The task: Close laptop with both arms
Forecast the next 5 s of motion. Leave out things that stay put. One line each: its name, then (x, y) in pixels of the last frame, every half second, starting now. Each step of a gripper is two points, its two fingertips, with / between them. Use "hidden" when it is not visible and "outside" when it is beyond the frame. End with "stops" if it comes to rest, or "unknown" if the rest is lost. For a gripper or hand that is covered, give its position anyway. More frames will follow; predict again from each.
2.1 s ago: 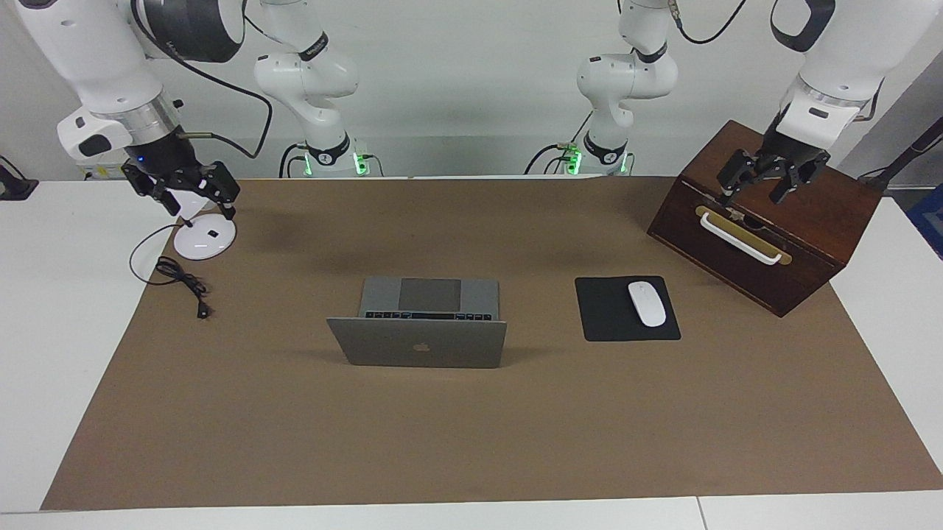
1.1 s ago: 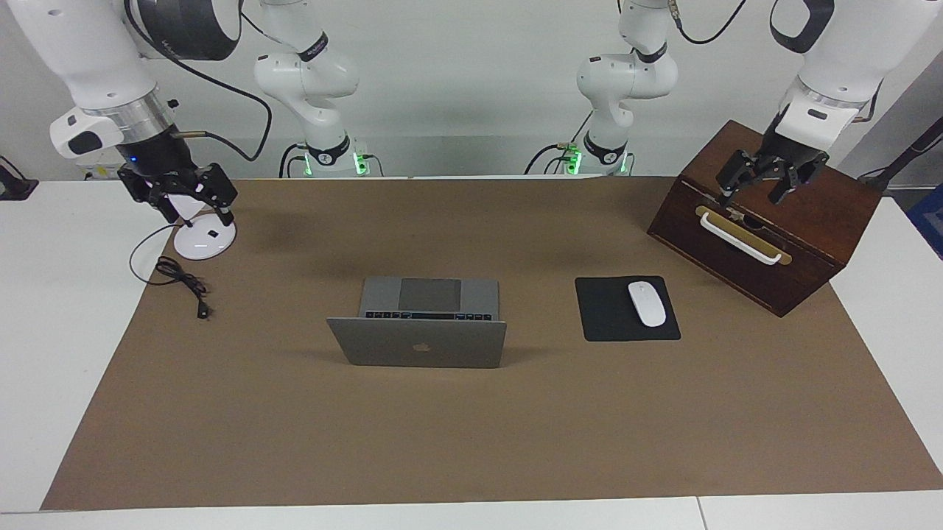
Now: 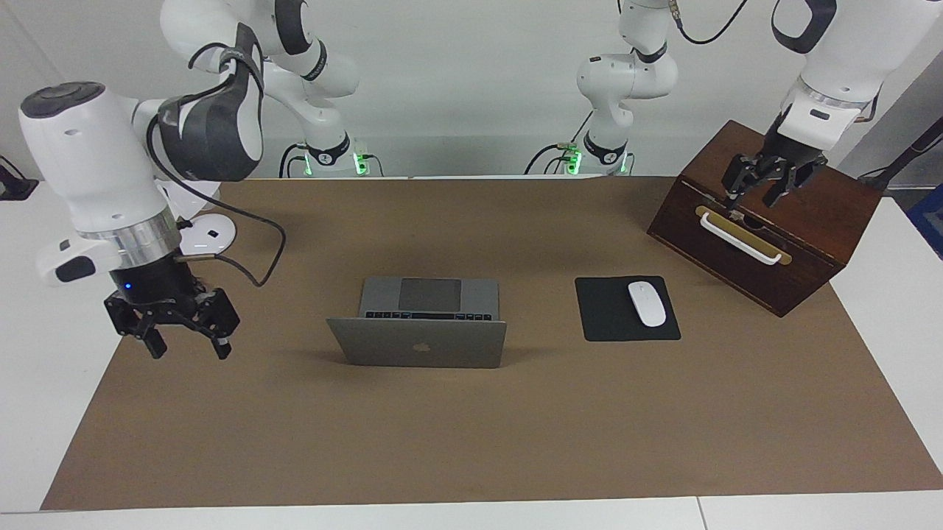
robot's left gripper: (732, 205)/(769, 202) (755, 208)/(756, 208) (707, 232)/(707, 232) (627, 243)/(628, 243) (568, 242)/(569, 242) (526, 248)/(526, 248) (511, 272)/(511, 272) (504, 286)/(504, 286) (494, 299)/(494, 299) stops
robot's right gripper: (164, 357)/(224, 358) (254, 389)/(313, 382) (354, 380)/(372, 378) (390, 380)/(390, 380) (401, 377)/(401, 377) (404, 361)/(405, 361) (405, 356)/(406, 356) (404, 354)/(404, 354) (403, 348)/(403, 348) (399, 347)/(399, 347) (397, 339)/(398, 339)

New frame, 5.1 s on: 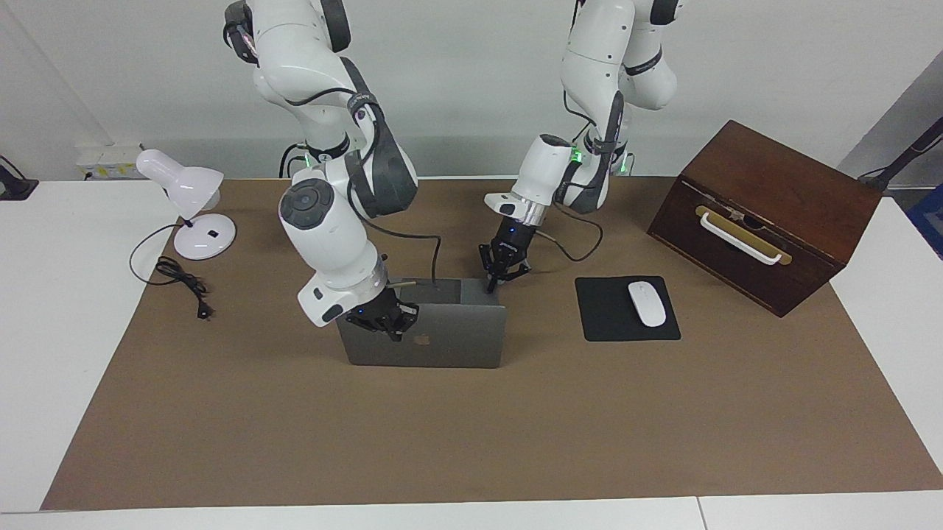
robot's left gripper: (490, 293)/(491, 293) (490, 292)/(490, 292) (490, 291)/(491, 292) (491, 291)/(491, 291) (491, 290)/(491, 291) (491, 290)/(491, 290) (491, 290)/(491, 290) (491, 290)/(491, 290) (491, 290)/(491, 290) (502, 283)/(502, 283) (535, 253)/(535, 253)
robot's right gripper: (397, 338)/(397, 338) (399, 330)/(400, 330) (403, 323)/(403, 323) (406, 317)/(406, 317) (406, 317)/(406, 317) (409, 317)/(409, 317) (411, 318)/(411, 318) (397, 313)/(397, 313) (328, 315)/(328, 315) (248, 285)/(249, 285) (194, 262)/(221, 264)

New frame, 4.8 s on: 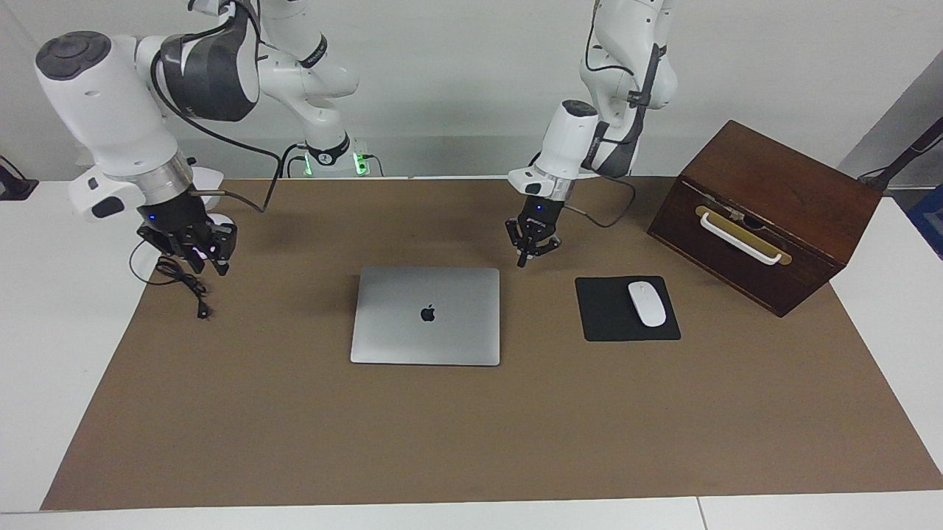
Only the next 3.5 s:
robot's left gripper: (520, 267)/(520, 267) (558, 232)/(558, 232) (587, 209)/(603, 214) (631, 203)/(678, 211) (684, 204)/(731, 206) (723, 201)/(771, 200) (727, 213)/(776, 211) (720, 217)/(768, 216)
robot's right gripper: (202, 270)/(224, 272) (189, 250)/(227, 253) (173, 218)/(227, 222) (171, 201)/(227, 204) (172, 183)/(228, 186) stops

